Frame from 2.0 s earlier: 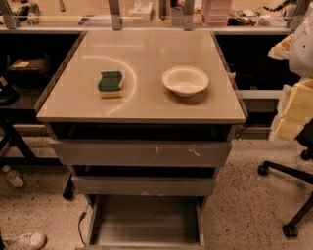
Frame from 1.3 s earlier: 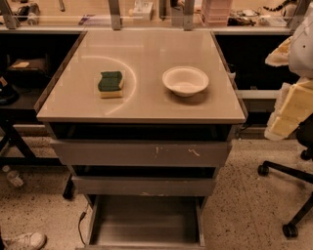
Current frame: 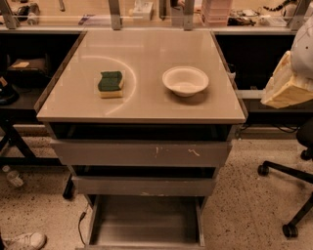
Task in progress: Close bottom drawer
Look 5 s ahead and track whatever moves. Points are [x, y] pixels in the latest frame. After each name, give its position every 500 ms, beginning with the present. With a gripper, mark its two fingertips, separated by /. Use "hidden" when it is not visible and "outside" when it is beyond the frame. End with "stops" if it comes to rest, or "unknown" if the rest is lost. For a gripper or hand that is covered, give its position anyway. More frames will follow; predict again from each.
robot gripper with yellow fingers: [263, 97]/[264, 102] [248, 143]/[248, 148] [233, 189]/[233, 195] [232, 204]/[233, 210] [219, 221]/[219, 227] [203, 241]/[203, 245] [196, 248]/[196, 248] [196, 248]/[196, 248] [197, 248]/[197, 248] [198, 248]/[198, 248] [200, 248]/[200, 248]

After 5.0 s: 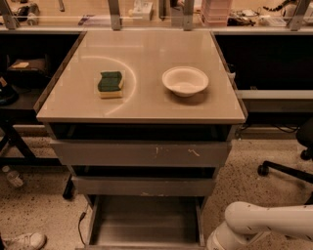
gray drawer: [145, 225] [145, 225] [145, 225] [145, 225] [145, 225] [145, 224] [145, 222] [145, 221] [145, 220] [146, 214] [146, 209]
robot gripper with yellow fingers: [200, 248]/[200, 248] [200, 248]/[200, 248] [197, 248]/[197, 248] [192, 248]/[192, 248] [186, 248]/[186, 248] [184, 248]/[184, 248] [183, 248]/[183, 248] [183, 248]/[183, 248] [183, 248]/[181, 248] [184, 244]/[178, 248] [187, 237]/[178, 248]

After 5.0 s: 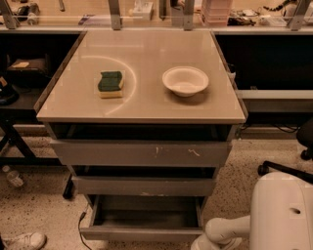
gray drawer: [146, 209] [146, 208] [146, 208] [146, 206] [146, 204] [146, 201] [146, 196] [146, 196] [146, 194] [147, 191] [147, 190]
robot gripper with yellow fingers: [187, 237]/[178, 248] [186, 240]/[179, 248] [184, 248]/[182, 248] [182, 243]/[181, 245] [181, 237]/[180, 240] [179, 230]/[179, 236] [179, 224]/[177, 234] [179, 224]/[177, 234] [183, 219]/[175, 242] [185, 215]/[172, 248] [184, 217]/[173, 247]

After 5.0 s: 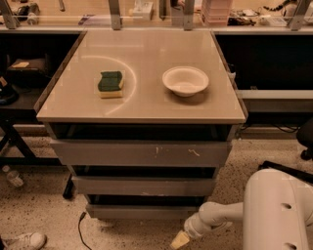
robot gripper with yellow fingers: [184, 217]/[173, 247] [179, 223]/[175, 239] [178, 227]/[177, 231] [177, 222]/[176, 227] [176, 218]/[175, 222] [175, 216]/[174, 220] [175, 216]/[174, 220] [176, 213]/[170, 224] [181, 209]/[166, 234] stops

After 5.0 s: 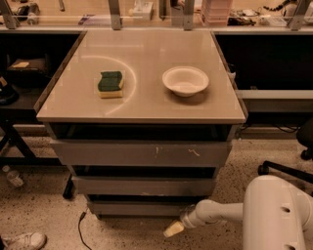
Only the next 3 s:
robot gripper with yellow fingers: [180, 209]/[165, 234] [189, 208]/[173, 228] [199, 207]/[183, 219] [201, 208]/[185, 220] [217, 217]/[201, 229] [246, 242]/[231, 248] outside

